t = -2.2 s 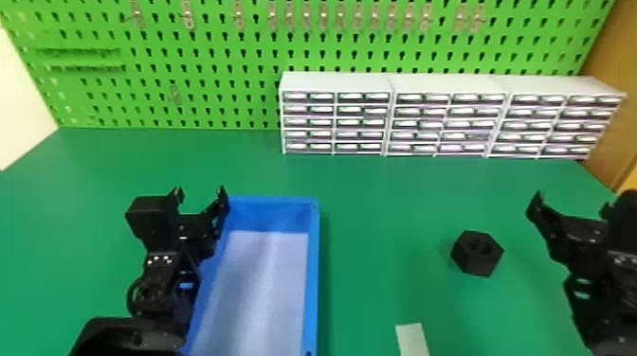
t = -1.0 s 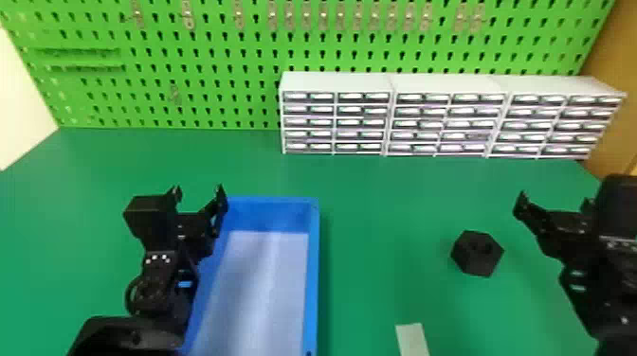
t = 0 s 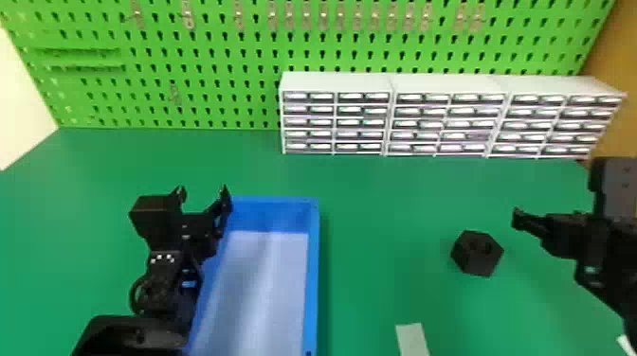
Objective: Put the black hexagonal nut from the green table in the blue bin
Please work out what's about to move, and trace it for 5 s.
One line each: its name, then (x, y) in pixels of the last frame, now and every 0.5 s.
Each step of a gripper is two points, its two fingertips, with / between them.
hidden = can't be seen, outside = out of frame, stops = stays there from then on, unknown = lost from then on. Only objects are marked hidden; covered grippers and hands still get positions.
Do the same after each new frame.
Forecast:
robot's right gripper: (518, 212)/(571, 215) (510, 221)/(561, 223) (501, 228)/(549, 228) (495, 233)/(541, 232) (493, 237)/(538, 235) (491, 240)/(536, 238) (487, 241)/(532, 239) (480, 235)/(523, 232) (481, 232)/(521, 227) (480, 239)/(519, 232) (472, 243)/(508, 237)

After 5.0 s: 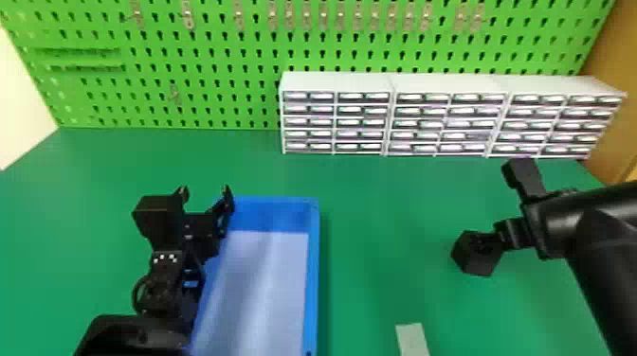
black hexagonal nut: (477, 254) (477, 254) (478, 257) (478, 261) (480, 260) (481, 255) (482, 234) (475, 203) (461, 173) (409, 164) (358, 175)
robot's right gripper: (472, 243)/(508, 237) (474, 244)/(510, 237) (474, 248)/(510, 241) (473, 253)/(503, 248) (481, 263)/(492, 262) (483, 264)/(494, 263) (483, 234)/(494, 235) (476, 198)/(486, 199) (458, 169)/(469, 169) (406, 159)/(415, 158) (355, 170)/(364, 168)

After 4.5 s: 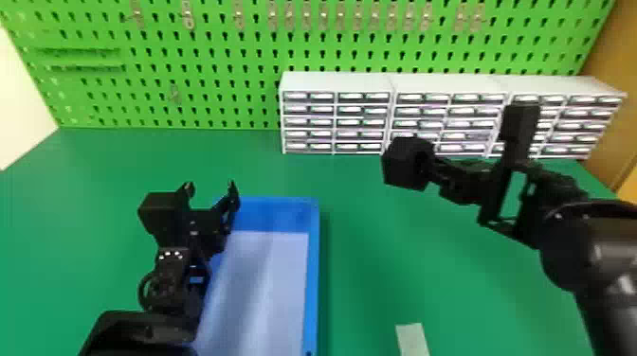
black hexagonal nut: (409, 164) (358, 175) (312, 189) (272, 210) (246, 231) (231, 255) (231, 285) (235, 304) stops
robot's left gripper: (193, 182)/(230, 181) (186, 182)/(224, 181) (184, 182)/(222, 181) (183, 182)/(221, 180) stops
robot's right gripper: (406, 159)/(415, 158) (355, 170)/(364, 168) (310, 183)/(319, 180) (267, 205)/(276, 200) (244, 223)/(254, 218) (231, 246)/(243, 237) (234, 256)/(267, 232) (257, 236)/(291, 216) (313, 183)/(346, 172) (371, 150)/(408, 147) (434, 138)/(477, 141)

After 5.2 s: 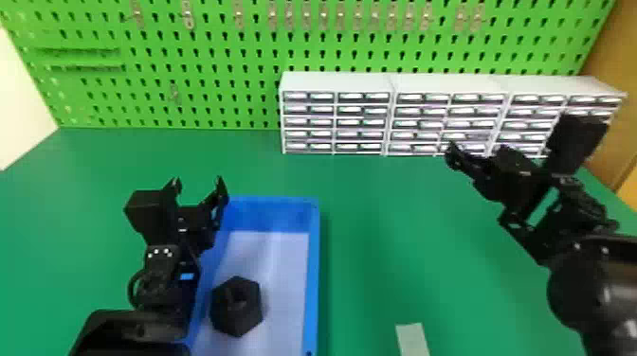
robot's right gripper: (451, 144)/(497, 148) (483, 162)/(539, 169) (479, 185)/(538, 190) (481, 190)/(540, 195) stops

